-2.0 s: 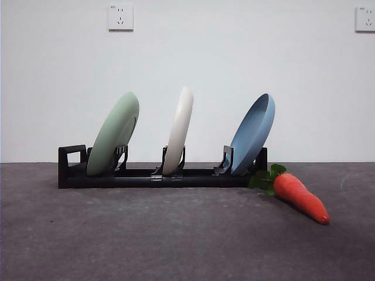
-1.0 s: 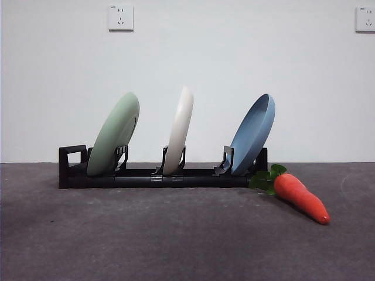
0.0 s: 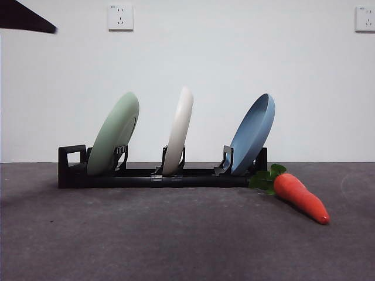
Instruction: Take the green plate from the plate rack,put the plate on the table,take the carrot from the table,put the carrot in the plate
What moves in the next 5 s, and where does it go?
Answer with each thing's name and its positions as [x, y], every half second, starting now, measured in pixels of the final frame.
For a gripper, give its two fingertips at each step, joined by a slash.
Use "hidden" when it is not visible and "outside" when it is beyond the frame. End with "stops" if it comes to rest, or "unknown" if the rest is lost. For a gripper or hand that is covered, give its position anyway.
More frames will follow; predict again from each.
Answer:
green plate: [114, 134] [114, 134] [114, 134] [116, 111] [119, 72] [123, 55] [154, 196] [156, 207] stops
orange carrot with green leaves: [292, 193] [292, 193] [292, 193] [292, 193] [292, 193] [292, 193] [292, 193] [292, 193] [292, 193] [293, 193] [285, 177]
left gripper: [56, 30]/[79, 0] [107, 94]/[139, 83] [117, 109]/[137, 108] [129, 85]/[133, 86] [132, 45]/[136, 46] [144, 33]/[148, 35] [160, 203]/[163, 216] [164, 215]/[175, 246] outside outside outside
right gripper: outside outside outside outside outside outside outside outside [298, 114]/[348, 136] [272, 192]/[317, 194] [272, 176]/[294, 172]

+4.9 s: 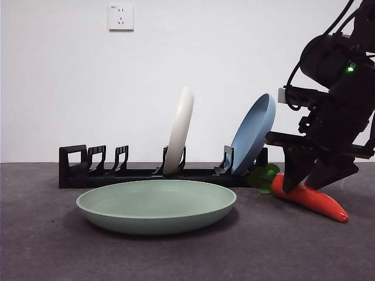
orange carrot with green leaves: [299, 193] [232, 117] [153, 193] [149, 195] stops
right gripper: [285, 193]/[306, 188] [223, 115]/[248, 114] [147, 191]/[176, 189] [155, 116]/[211, 135] [233, 20]/[304, 80] outside outside outside outside outside outside

